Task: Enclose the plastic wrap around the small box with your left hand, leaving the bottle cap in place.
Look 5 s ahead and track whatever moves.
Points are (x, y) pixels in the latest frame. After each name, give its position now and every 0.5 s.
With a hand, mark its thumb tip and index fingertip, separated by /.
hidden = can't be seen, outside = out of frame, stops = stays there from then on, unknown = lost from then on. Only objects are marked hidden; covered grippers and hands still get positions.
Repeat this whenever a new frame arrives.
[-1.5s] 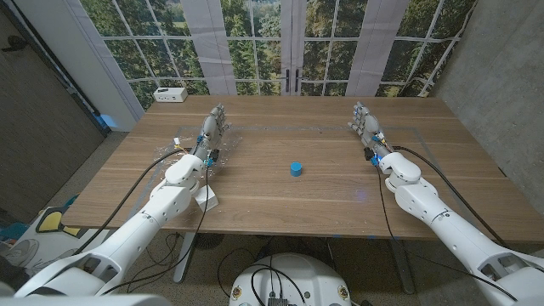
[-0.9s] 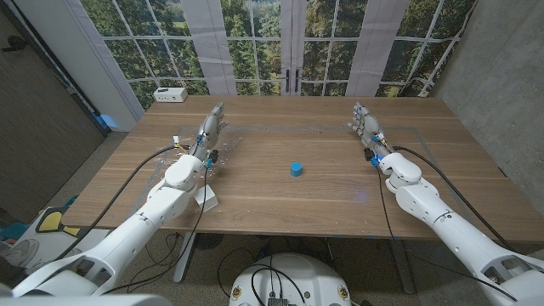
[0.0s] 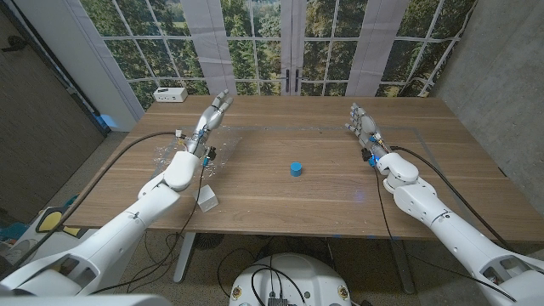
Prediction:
left robot hand: (232, 98)/(227, 90) (237, 102)/(232, 89) (241, 105)/(236, 88) (243, 111)/(239, 90) (244, 120)/(243, 96) (245, 131)/(245, 107) (246, 141)/(246, 117) (245, 154)/(246, 128) (243, 163)/(244, 137) (241, 172)/(242, 146) (241, 181)/(240, 155)
right robot hand: (346, 125)/(354, 104) (345, 125)/(352, 104) (343, 125)/(351, 104) (342, 125)/(349, 104) (341, 125)/(348, 104) (341, 123)/(348, 102) (341, 122)/(348, 101) (341, 122)/(347, 101) (338, 122)/(344, 101) (335, 122)/(341, 101) (333, 122)/(339, 101)

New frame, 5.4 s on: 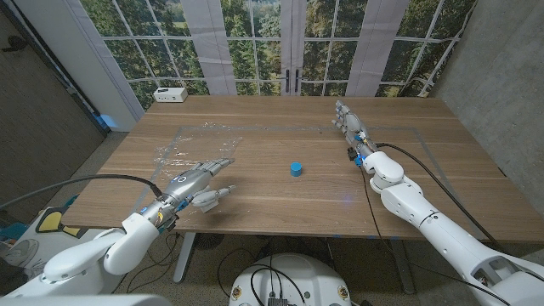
small white box: (206, 199) (206, 199) (206, 199) (206, 199) (206, 199) (206, 199) (203, 199) (199, 195) (192, 184) (186, 172) (182, 160)
left robot hand: (236, 187)/(235, 160) (231, 194)/(229, 166) (229, 199)/(226, 172) (223, 204)/(223, 176) (221, 207)/(222, 179) (219, 207)/(221, 185) (215, 203)/(218, 190) (212, 195)/(215, 187) (208, 182)/(210, 173) (204, 168)/(206, 160) (199, 157)/(201, 148)
right robot hand: (332, 122)/(338, 101) (332, 122)/(338, 101) (331, 122)/(337, 101) (330, 122)/(335, 101) (330, 122)/(335, 102) (331, 123)/(336, 102) (331, 123)/(336, 103) (330, 122)/(335, 102) (329, 119)/(333, 99) (327, 116)/(330, 96) (324, 113)/(328, 93)

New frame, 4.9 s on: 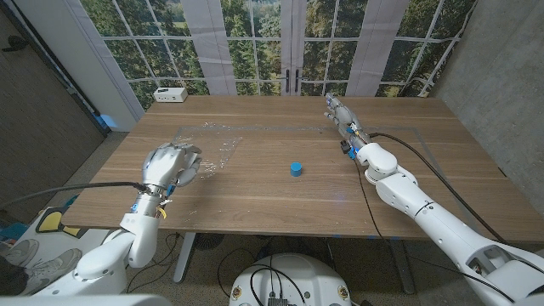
small white box: (182, 162) (181, 151) (182, 144) (184, 140) (187, 137) (190, 141) (192, 143) (194, 145) stops
left robot hand: (200, 159)/(201, 150) (197, 148)/(197, 140) (196, 141)/(196, 133) (198, 137)/(196, 129) (199, 134)/(197, 127) (201, 138)/(197, 130) (202, 141)/(197, 133) (203, 141)/(198, 133) (205, 140)/(200, 132) (202, 136)/(201, 127) (198, 131)/(199, 121)
right robot hand: (325, 113)/(328, 94) (323, 111)/(326, 91) (320, 110)/(322, 90) (316, 109)/(317, 90) (313, 109)/(312, 89) (309, 107)/(308, 87) stops

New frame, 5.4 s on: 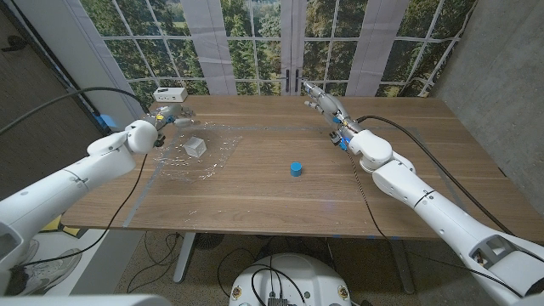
left robot hand: (195, 122)/(195, 114) (196, 119)/(198, 116) (197, 116)/(202, 118) (198, 113)/(206, 121) (199, 114)/(205, 121) (202, 116)/(208, 123) (207, 120)/(212, 127) (210, 125)/(214, 131) (211, 127)/(214, 132) (210, 127)/(213, 131) (209, 128)/(209, 131)
right robot hand: (305, 103)/(304, 82) (302, 101)/(301, 80) (298, 99)/(299, 79) (295, 97)/(296, 77) stops

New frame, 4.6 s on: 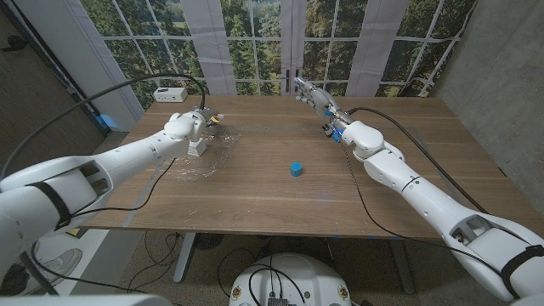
left robot hand: (210, 127)/(212, 131) (209, 128)/(208, 131) (207, 129)/(203, 131) (204, 135)/(198, 133) (202, 143)/(196, 136) (203, 148)/(195, 140) (202, 148)/(186, 133) (196, 142)/(189, 122) (201, 133)/(201, 123) stops
right robot hand: (297, 98)/(297, 77) (293, 100)/(292, 79) (290, 101)/(288, 81) (287, 102)/(285, 82) (286, 102)/(283, 81) (286, 101)/(284, 80) (288, 101)/(286, 80) (289, 101)/(288, 81) (292, 100)/(292, 80) (294, 100)/(294, 78) (295, 99)/(296, 78)

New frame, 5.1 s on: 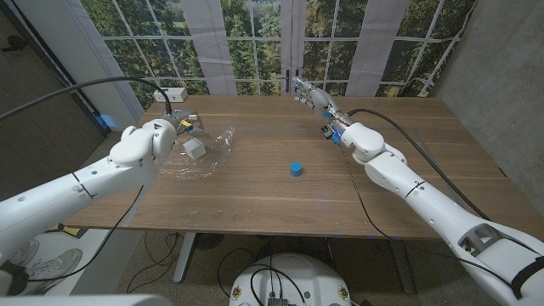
left robot hand: (202, 132)/(202, 128) (201, 133)/(202, 129) (199, 132)/(198, 128) (195, 136)/(192, 131) (190, 140)/(186, 134) (186, 143)/(180, 136) (182, 147)/(177, 138) (177, 150)/(173, 140) (176, 154)/(175, 145) (178, 156)/(176, 148) (178, 156)/(172, 146)

